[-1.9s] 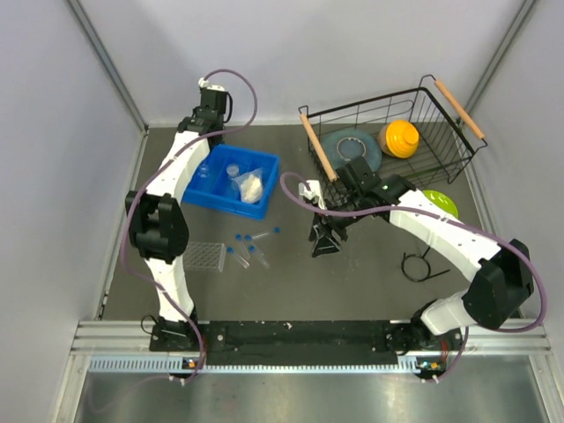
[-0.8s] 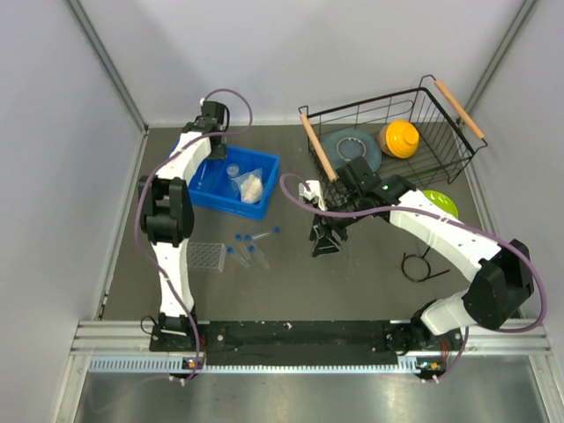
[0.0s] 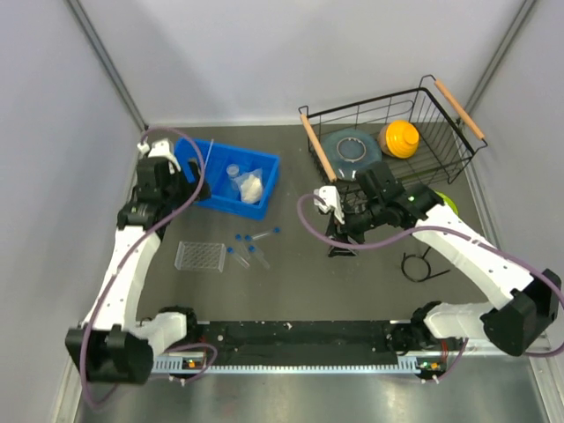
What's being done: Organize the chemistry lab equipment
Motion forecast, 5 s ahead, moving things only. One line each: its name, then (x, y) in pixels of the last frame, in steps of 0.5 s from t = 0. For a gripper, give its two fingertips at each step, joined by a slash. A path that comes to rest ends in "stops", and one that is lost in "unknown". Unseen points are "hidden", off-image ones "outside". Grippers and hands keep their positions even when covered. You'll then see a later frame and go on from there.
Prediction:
black wire tripod stand: (422, 262) (422, 262) (422, 262) (422, 262) (422, 262) (422, 262) (422, 262) (423, 261) (396, 258) (374, 256) (368, 255)
robot's left gripper: (179, 195)/(207, 185) (197, 217)/(222, 208) (214, 229)/(235, 221) (216, 228)/(236, 221) (217, 232)/(237, 224) (219, 233)/(238, 225) (220, 233)/(239, 225) (221, 232)/(241, 226) (270, 232)/(285, 249) (334, 229)/(345, 253) (353, 232)/(362, 247)
robot's right gripper: (328, 253)/(327, 234) (363, 221)/(370, 205) (369, 228)/(377, 214) (369, 233)/(377, 219) (379, 236)/(388, 221) (393, 257)/(403, 238) (399, 264)/(408, 247) (402, 249)/(403, 249) (382, 239)/(382, 239) (357, 232)/(357, 232) (354, 231)/(354, 231)

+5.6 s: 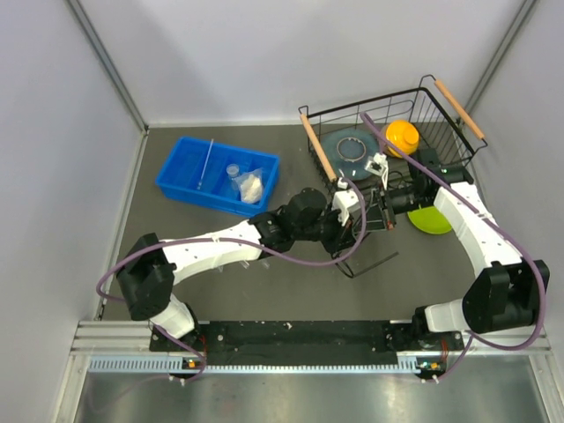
black wire tripod stand: (360, 255) (299, 219) (229, 177) (181, 147) (179, 152) (177, 158) stops
robot's left gripper: (358, 243)/(358, 243) (307, 234)/(307, 234) (212, 163)/(212, 163) (182, 135)/(182, 135) (180, 143)/(180, 143) (169, 144)/(187, 146) (161, 161)/(193, 155) (213, 227)/(236, 217) (198, 225)/(222, 216) (169, 237)/(196, 223) (148, 239)/(177, 224)
robot's right gripper: (353, 230)/(353, 230) (357, 216)/(360, 202) (358, 229)/(361, 215) (356, 239)/(359, 225) (356, 239)/(358, 225) (356, 240)/(358, 226) (358, 242)/(360, 226) (352, 255)/(354, 234) (306, 255)/(300, 232) (273, 241)/(263, 222) (267, 242)/(261, 229)

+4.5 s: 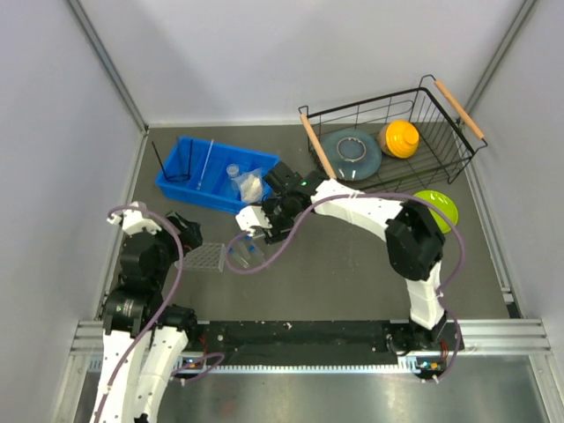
blue-capped test tube: (265, 234) hidden hidden hidden (284, 242) (278, 222) (275, 215) (276, 214) (277, 215) (276, 225) (288, 244)
robot's left gripper: (170, 237)/(196, 223) (148, 239)/(177, 224) (145, 242)/(175, 227) (151, 242)/(179, 227) (188, 240)/(209, 229) (235, 235)/(240, 226) (271, 229)/(280, 225) (277, 221)/(287, 216) (286, 218)/(287, 218) (279, 230)/(280, 230) (292, 257)/(294, 257)
robot's right gripper: (273, 241)/(263, 222) (267, 242)/(261, 229) (267, 241)/(265, 234) (273, 241)/(272, 238) (284, 243)/(284, 241) (276, 223)/(277, 222) (273, 213)/(274, 213) (275, 212)/(275, 212) (275, 212)/(275, 211) (290, 218)/(293, 208) (319, 243)/(303, 217)

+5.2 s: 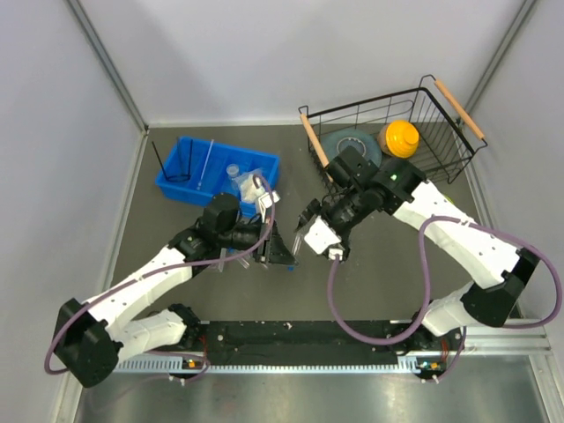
blue-capped test tube: (295, 251) (297, 260) (299, 263) (299, 262) (285, 245) (276, 234) (276, 232) (274, 231) (264, 230) (213, 223) hidden
robot's left gripper: (298, 263)/(299, 263) (300, 271)/(300, 271) (298, 270)/(300, 270) (274, 242)/(280, 251) (267, 224)/(275, 229) (271, 221)/(276, 221) (275, 224)/(278, 224) (277, 226)/(279, 225) (272, 225)/(273, 225) (209, 216)/(212, 215) (178, 229)/(181, 228)
robot's right gripper: (317, 253)/(296, 232) (310, 253)/(298, 245) (306, 253)/(304, 252) (313, 260)/(312, 258) (295, 246)/(295, 244) (288, 242)/(288, 240) (289, 241)/(289, 239) (289, 239)/(289, 238) (293, 240)/(295, 228) (320, 248)/(321, 228) (323, 258)/(322, 239)

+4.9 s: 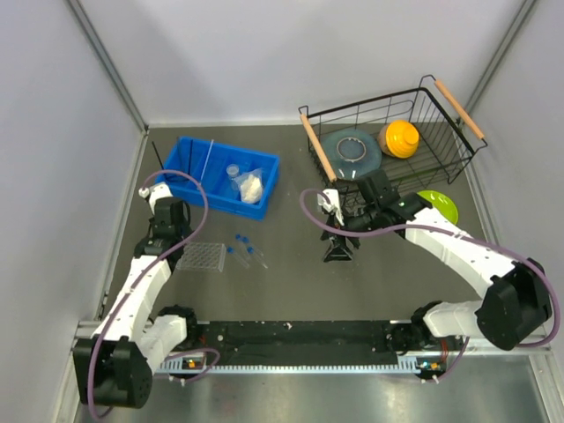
robot's left gripper: (178, 229)/(181, 228) (176, 232)/(179, 230) (175, 233)/(177, 232) (179, 236)/(181, 235) (180, 238)/(186, 235) (173, 240)/(190, 230) (172, 230)/(200, 218) (154, 235)/(184, 223) (150, 237)/(180, 223) (151, 237)/(181, 224) (161, 237)/(188, 224)
robot's right gripper: (323, 258)/(322, 239) (322, 258)/(321, 238) (322, 258)/(321, 238) (323, 259)/(321, 239) (323, 259)/(321, 239) (319, 260)/(318, 241) (276, 259)/(282, 243) (259, 249)/(264, 240) (258, 253)/(263, 244) (261, 248)/(265, 242) (265, 243)/(266, 241)

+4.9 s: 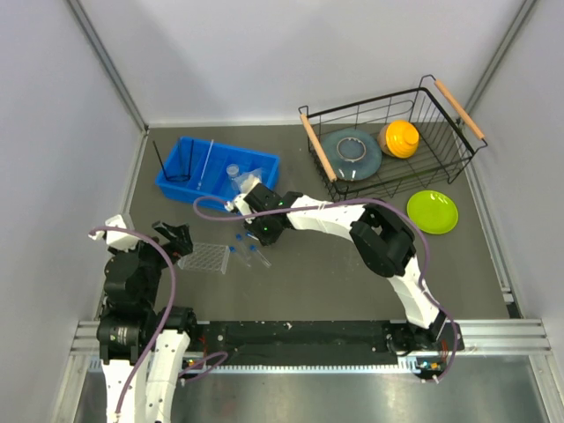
robot's left gripper: (157, 237)/(185, 224) (191, 241)/(211, 228) (229, 243)/(237, 228) (244, 246)/(249, 233) (251, 247)/(254, 241) (249, 246)/(250, 245) (205, 238)/(207, 237) (184, 235)/(186, 233) stops
robot's right gripper: (265, 243)/(266, 241) (278, 243)/(279, 242) (272, 241)/(273, 239) (264, 251)/(264, 249) (262, 253)/(263, 251) (262, 257)/(263, 252) (270, 261)/(272, 241) stops

